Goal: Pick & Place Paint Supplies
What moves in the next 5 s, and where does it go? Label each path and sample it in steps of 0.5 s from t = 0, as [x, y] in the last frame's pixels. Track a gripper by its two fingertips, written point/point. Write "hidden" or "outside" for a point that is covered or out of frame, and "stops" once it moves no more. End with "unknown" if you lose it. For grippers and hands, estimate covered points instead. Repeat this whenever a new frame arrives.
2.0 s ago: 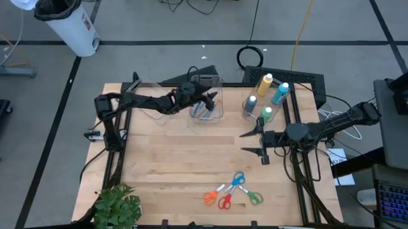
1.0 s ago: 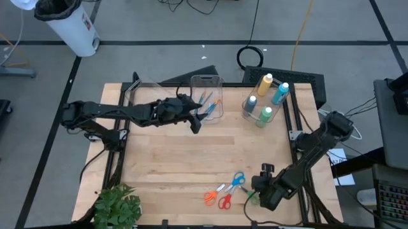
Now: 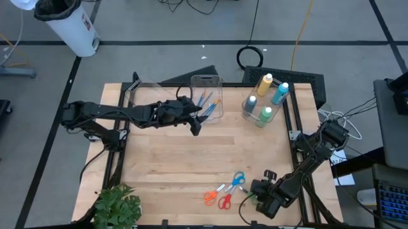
green scissors: [252, 197] [256, 193] [255, 184] [242, 171] [223, 151] [218, 128] [218, 123] [218, 119] [217, 116] [202, 108] [174, 99]
robot's left gripper: [203, 107]/[208, 116] [203, 109]/[209, 118] [202, 116]/[205, 128] [183, 124]/[183, 136] [187, 122]/[188, 132] [205, 116]/[208, 128] [212, 111]/[217, 121] [215, 116]/[215, 117] [214, 115]/[215, 115] [202, 104]/[202, 104] [170, 92]/[170, 93]
robot's right gripper: [261, 189]/[262, 185] [263, 188]/[263, 188] [263, 183]/[263, 183] [245, 166]/[245, 166] [221, 149]/[221, 149] [225, 116]/[225, 116] [226, 115]/[226, 115] [226, 116]/[226, 116] [226, 116]/[226, 115] [224, 127]/[227, 118] [236, 125]/[240, 116]

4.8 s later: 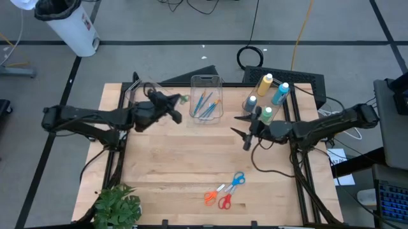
green scissors: [182, 99] [161, 101] [157, 108] [159, 110] [160, 110] [161, 110] [166, 110] stops
robot's left gripper: [181, 94]/[181, 94] [160, 94]/[160, 94] [155, 102]/[156, 103] [158, 105]/[158, 105] [157, 105]/[158, 105] [157, 105]/[158, 105] [155, 104]/[160, 105] [162, 95]/[168, 99] [172, 106]/[176, 112] [182, 116]/[185, 124] [188, 116]/[192, 123]
robot's right gripper: [231, 127]/[234, 118] [240, 124]/[243, 115] [239, 124]/[243, 115] [239, 124]/[243, 115] [239, 124]/[243, 115] [239, 124]/[243, 115] [239, 124]/[243, 115] [239, 124]/[243, 116] [239, 124]/[243, 116] [236, 159]/[234, 150] [239, 178]/[236, 170]

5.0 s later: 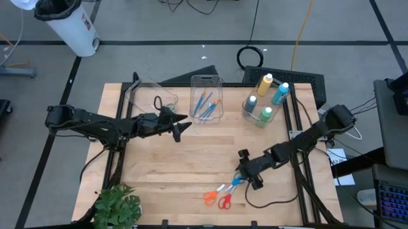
blue scissors: [236, 181] [233, 176] [231, 171] [231, 171] [234, 170] [238, 169] [240, 168] [240, 168] [237, 168] [225, 158] [224, 161]
robot's right gripper: [239, 178]/[236, 170] [236, 172]/[234, 164] [230, 160]/[230, 152] [226, 165]/[225, 157] [230, 163]/[229, 155] [241, 161]/[242, 153] [246, 166]/[246, 158] [246, 163]/[246, 160] [241, 161]/[241, 161] [229, 149]/[229, 149] [224, 154]/[224, 154]

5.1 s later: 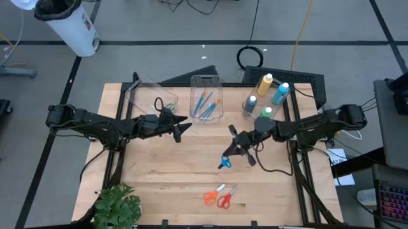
blue scissors: [224, 163] [245, 178] [242, 179] [221, 139] [226, 120] [225, 122] [225, 122] [225, 123] [224, 123] [218, 120] [202, 112]
robot's left gripper: [188, 117]/[192, 123] [188, 117]/[192, 123] [188, 117]/[192, 124] [189, 117]/[193, 123] [192, 121]/[194, 128] [207, 123]/[210, 131] [216, 123]/[219, 132] [215, 123]/[219, 132] [217, 126]/[218, 129] [217, 127]/[217, 127] [208, 121]/[208, 121]
robot's right gripper: [223, 154]/[223, 154] [238, 172]/[238, 172] [237, 173]/[237, 173] [225, 133]/[225, 133] [234, 115]/[234, 115] [233, 117]/[233, 117] [233, 118]/[233, 118] [232, 118]/[232, 118] [232, 118]/[232, 118] [232, 118]/[232, 118] [229, 123]/[232, 117]

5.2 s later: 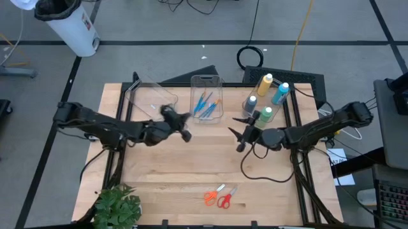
blue scissors: [196, 109] [172, 105] [148, 102] [151, 104] [157, 107] stops
robot's left gripper: [192, 113]/[193, 113] [155, 105]/[155, 106] [147, 107]/[147, 107] [146, 107]/[149, 107] [146, 108]/[153, 108] [160, 106]/[169, 109] [185, 117]/[191, 125] [199, 134]/[201, 143] [200, 135]/[201, 145] [201, 133]/[202, 143] [199, 126]/[202, 134]
robot's right gripper: [228, 127]/[232, 119] [229, 127]/[233, 119] [229, 127]/[233, 119] [229, 127]/[233, 119] [229, 127]/[233, 119] [229, 127]/[233, 119] [229, 127]/[233, 119] [229, 127]/[233, 119] [229, 127]/[233, 119] [227, 155]/[226, 146] [229, 192]/[226, 183]

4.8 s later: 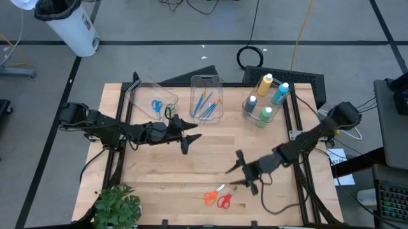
red scissors: [226, 198] [226, 198] [225, 195] [222, 188] [220, 181] [221, 177] [223, 173] [222, 170] [221, 163] [225, 162] [228, 162]
orange scissors: [213, 195] [213, 195] [212, 194] [209, 190] [207, 186] [205, 182] [204, 179] stops
robot's right gripper: [229, 182]/[226, 173] [227, 202]/[224, 196] [234, 192]/[232, 186] [233, 180]/[232, 176] [232, 176]/[232, 174] [231, 173]/[231, 173] [233, 173]/[232, 173] [232, 170]/[232, 170] [231, 165]/[231, 165] [232, 164]/[232, 164] [223, 156]/[224, 148]

